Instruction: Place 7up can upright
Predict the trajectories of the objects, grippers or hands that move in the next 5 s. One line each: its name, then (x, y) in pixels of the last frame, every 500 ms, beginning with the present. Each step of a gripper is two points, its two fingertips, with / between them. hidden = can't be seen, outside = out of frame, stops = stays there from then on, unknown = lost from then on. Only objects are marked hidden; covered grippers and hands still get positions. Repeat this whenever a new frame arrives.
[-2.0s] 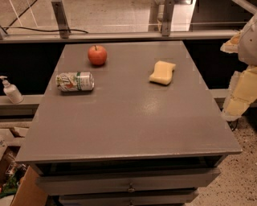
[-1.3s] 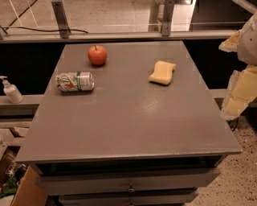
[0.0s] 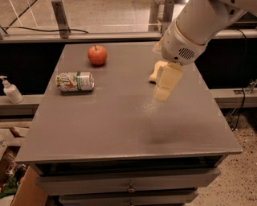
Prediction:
robot gripper: (159, 102)/(153, 50) (154, 101)/(150, 50) (138, 99)/(139, 49) (116, 95)/(119, 49) (98, 92)/(103, 49) (88, 93)/(92, 51) (77, 94)/(80, 54) (72, 95)/(74, 56) (68, 96)/(70, 58) (67, 96)/(69, 66) (67, 95)/(68, 74)

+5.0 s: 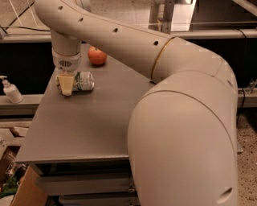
7up can: (75, 82) (75, 80) (77, 75) (82, 70) (80, 66) (77, 64) (77, 66) (76, 71) (75, 75) (75, 79) (75, 81)
robot gripper: (67, 95)/(68, 74) (67, 92)/(68, 74) (66, 85)/(69, 68) (70, 76)/(73, 60) (66, 69)/(71, 54) (63, 64)/(68, 50) (62, 66)/(67, 51) (62, 70)/(67, 56) (61, 73)/(67, 60) (61, 77)/(66, 64) (61, 80)/(67, 66)

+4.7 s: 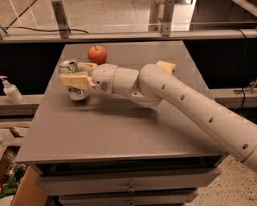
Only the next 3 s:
robot gripper: (61, 78)/(66, 65) (61, 80)/(67, 66) (61, 82)/(67, 68) (61, 88)/(74, 67) (62, 99)/(92, 65) (78, 104)/(107, 70) (94, 109)/(122, 75)

